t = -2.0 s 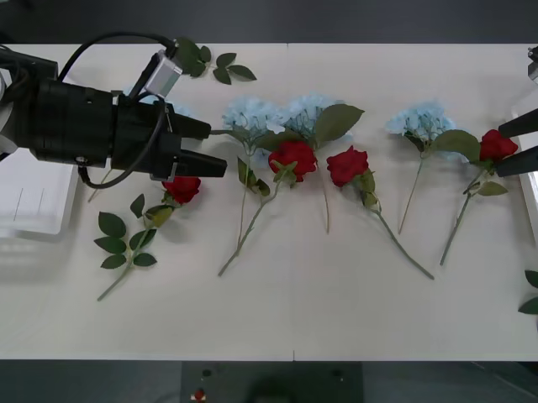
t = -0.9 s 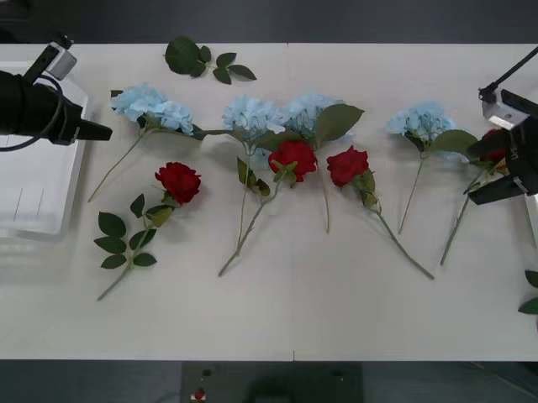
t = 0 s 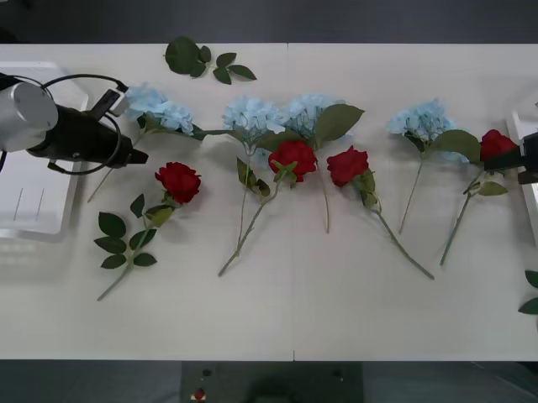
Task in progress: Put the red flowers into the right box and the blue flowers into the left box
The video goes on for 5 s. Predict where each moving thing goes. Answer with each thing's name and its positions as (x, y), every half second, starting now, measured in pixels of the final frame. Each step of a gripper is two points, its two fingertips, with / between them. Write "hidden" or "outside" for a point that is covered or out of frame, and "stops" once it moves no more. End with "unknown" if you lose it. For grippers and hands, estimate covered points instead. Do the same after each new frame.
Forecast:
blue hydrangea flower: (145, 131) (145, 131) (107, 100) (49, 53) (4, 18) hidden (3, 118) (6, 131) (10, 139) stops
red rose: (481, 184) (481, 184) (481, 184) (481, 184) (481, 184) (481, 182) (476, 166) hidden hidden hidden hidden
robot's left gripper: (145, 157)/(115, 139) (160, 148)/(137, 135) (148, 146)/(146, 145) (100, 95)/(99, 95) outside outside outside outside (12, 157)/outside (19, 140)/outside (99, 172)/(56, 159)
robot's right gripper: (487, 167)/(517, 179) (488, 191)/(523, 201) (463, 202)/(501, 212) (449, 205)/(488, 214) (453, 208)/(484, 215) (464, 211)/(464, 211) (465, 189)/(466, 189) outside outside outside (533, 176)/outside

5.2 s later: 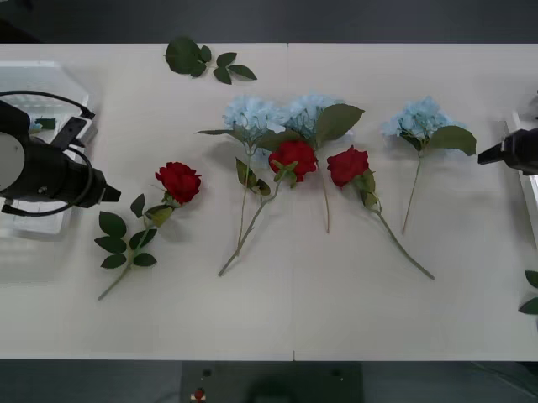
blue hydrangea flower: (425, 152) (425, 152) (423, 151) (417, 149) (421, 136) (470, 91) (473, 103) (465, 147) (463, 166) (465, 169) (467, 172)
red rose: (157, 218) (157, 218) (159, 218) (163, 213) (151, 199) (111, 130) (131, 81) (229, 114) (274, 121) (282, 110) (289, 99)
robot's left gripper: (115, 195)/(73, 181) (163, 225)/(126, 203) (188, 201)/(150, 185) (189, 191)/(173, 184) (160, 181)/(159, 181) (122, 91)/(121, 92) (122, 23)/(122, 24) (233, 53)/(232, 54) (302, 84)/(301, 85) (298, 69)/(297, 70) (295, 59)/(294, 60)
robot's right gripper: (482, 161)/(522, 172) (418, 152)/(453, 167) (382, 156)/(420, 164) (384, 153)/(407, 157) (410, 152)/(410, 152) (456, 86)/(456, 86) (473, 116)/(473, 116) (469, 169)/(470, 169) (451, 177)/(462, 178) (450, 170)/(479, 161) (442, 173)/(452, 166)

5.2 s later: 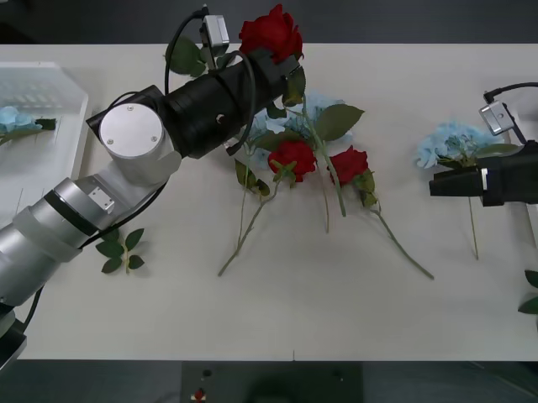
red rose: (293, 94) (292, 93) (292, 92) (292, 92) (292, 91) (292, 91) (397, 82) (503, 74) hidden hidden hidden
robot's left gripper: (295, 59)/(294, 60) (294, 58)/(293, 58) (293, 57)/(292, 58) (293, 57)/(293, 57) (293, 57)/(293, 57) (298, 52)/(288, 62) (264, 116)/(244, 133) (174, 166)/(152, 168) (160, 151)/(130, 149) (204, 139)/(166, 139) (241, 147)/(200, 141)
robot's right gripper: (430, 187)/(433, 180) (390, 190)/(386, 185) (337, 177)/(343, 172) (299, 154)/(309, 152) (303, 146)/(305, 146) (305, 145)/(305, 145) (346, 137)/(346, 137) (517, 119)/(517, 119) outside outside outside

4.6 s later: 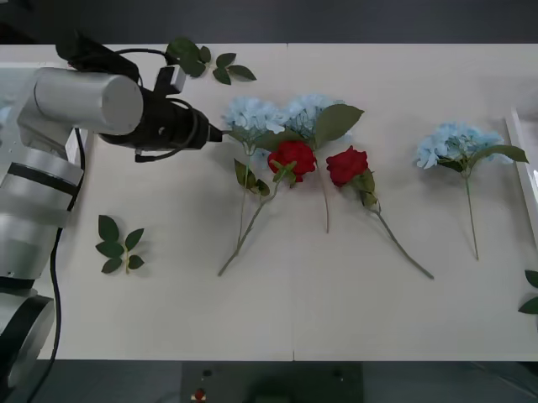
blue hydrangea flower: (250, 151) (250, 151) (250, 151) (248, 153) (229, 144) (178, 87) hidden hidden hidden (2, 122) (2, 125)
blue hydrangea flower: (467, 173) (467, 173) (467, 173) (467, 173) (467, 173) (467, 173) (459, 179) (447, 170) (431, 120) (378, 76) (305, 60)
robot's left gripper: (217, 136)/(177, 138) (247, 156)/(206, 147) (261, 160)/(220, 153) (260, 165)/(222, 157) (239, 165)/(234, 164) (193, 113)/(193, 113) outside outside outside outside (14, 136)/outside
robot's right gripper: outside outside (513, 143)/outside (481, 170)/(524, 167) (442, 189)/(482, 183) (446, 198)/(486, 188) (457, 189)/(463, 188) (451, 190)/(451, 190) (427, 126)/(427, 126) (366, 101)/(366, 101) (286, 84)/(286, 84)

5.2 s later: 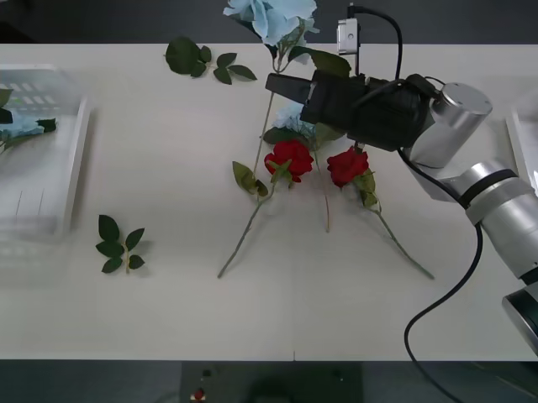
blue hydrangea flower: (280, 57) (268, 56) (257, 56) (253, 54) (256, 54) (255, 55) (231, 53) (157, 40) (19, 29) hidden hidden
robot's left gripper: (5, 116)/outside (67, 112)/(44, 115) (153, 180)/(147, 176) (220, 146)/(207, 140) (262, 138)/(242, 135) (255, 139)/(253, 139) (251, 136)/(251, 136) (170, 114)/(170, 114) (12, 95)/(12, 95) outside outside
robot's right gripper: (266, 77)/(266, 77) (243, 75)/(243, 75) (239, 75)/(239, 75) (240, 71)/(240, 71) (240, 70)/(240, 70) (240, 69)/(240, 69) (238, 68)/(243, 69) (253, 93)/(270, 84) (314, 152)/(337, 134) (376, 165)/(402, 141) (393, 189)/(420, 159)

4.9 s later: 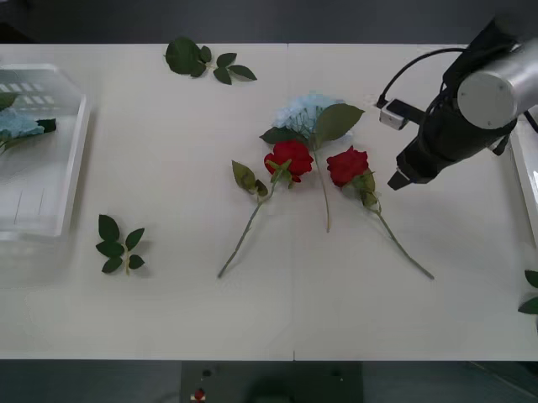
blue hydrangea flower: hidden (4, 113) (35, 133) (32, 139) stops
red rose: (267, 195) (267, 195) (267, 195) (267, 195) (267, 195) (267, 195) (267, 195) (267, 195) (267, 196) (256, 186) (226, 158)
red rose: (372, 201) (372, 201) (372, 201) (372, 201) (375, 195) (383, 185) (459, 151) hidden hidden hidden hidden
robot's left gripper: outside outside outside outside (116, 141)/(90, 135) (189, 186)/(156, 174) (238, 176)/(198, 164) (268, 192)/(227, 178) (284, 195)/(245, 182) (265, 190)/(262, 188) (224, 151)/(224, 150)
robot's right gripper: (393, 183)/(421, 154) (386, 206)/(414, 175) (363, 206)/(390, 175) (368, 217)/(394, 187) (375, 203)/(380, 198) (383, 189)/(383, 189) (526, 130)/(527, 130) outside outside outside (536, 124)/outside

